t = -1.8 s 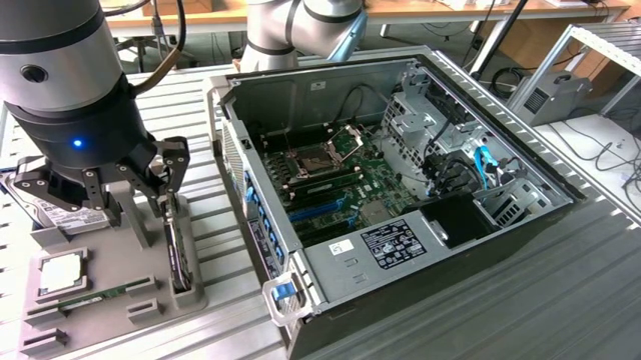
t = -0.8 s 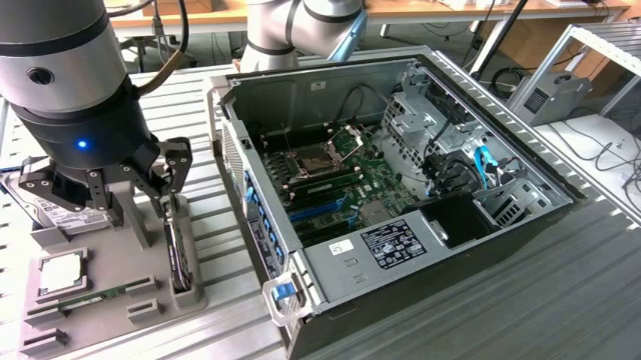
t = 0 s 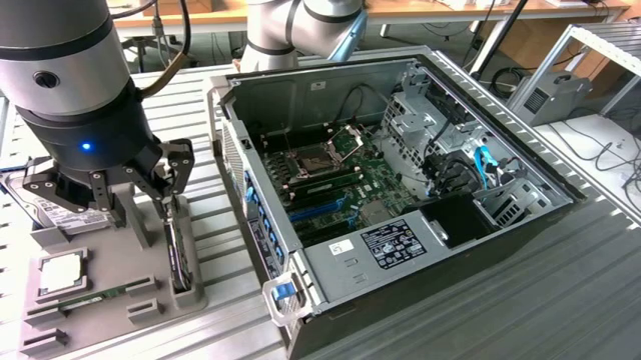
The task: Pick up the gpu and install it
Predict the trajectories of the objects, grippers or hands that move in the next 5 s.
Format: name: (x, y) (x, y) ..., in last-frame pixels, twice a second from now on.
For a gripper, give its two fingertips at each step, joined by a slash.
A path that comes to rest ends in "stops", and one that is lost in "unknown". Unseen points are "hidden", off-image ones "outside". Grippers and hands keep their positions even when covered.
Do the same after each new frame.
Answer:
gripper: (163, 213)/(125, 221) (164, 214)/(126, 221) (164, 214)/(127, 222) (166, 214)/(129, 222) (167, 215)/(130, 223) (168, 215)/(131, 223) (169, 216)/(133, 224) (170, 216)/(134, 224) stops

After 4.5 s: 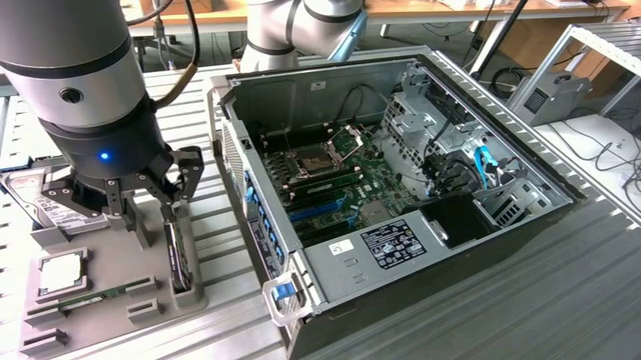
gripper: (172, 217)/(136, 225) (174, 218)/(138, 226) (177, 222)/(143, 230) (180, 232)/(146, 240) (190, 236)/(158, 244) stops

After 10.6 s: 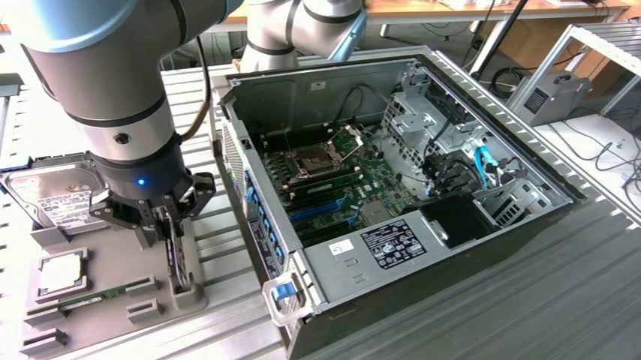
graphics card: (174, 241) (174, 240) (173, 238) (172, 237) (172, 235) (171, 234) (171, 233) stops
gripper: (181, 232)/(168, 235) (180, 231)/(167, 234) (180, 230)/(167, 233) (179, 228)/(166, 231) (179, 227)/(166, 230) (178, 225)/(165, 228) (178, 224)/(165, 227) stops

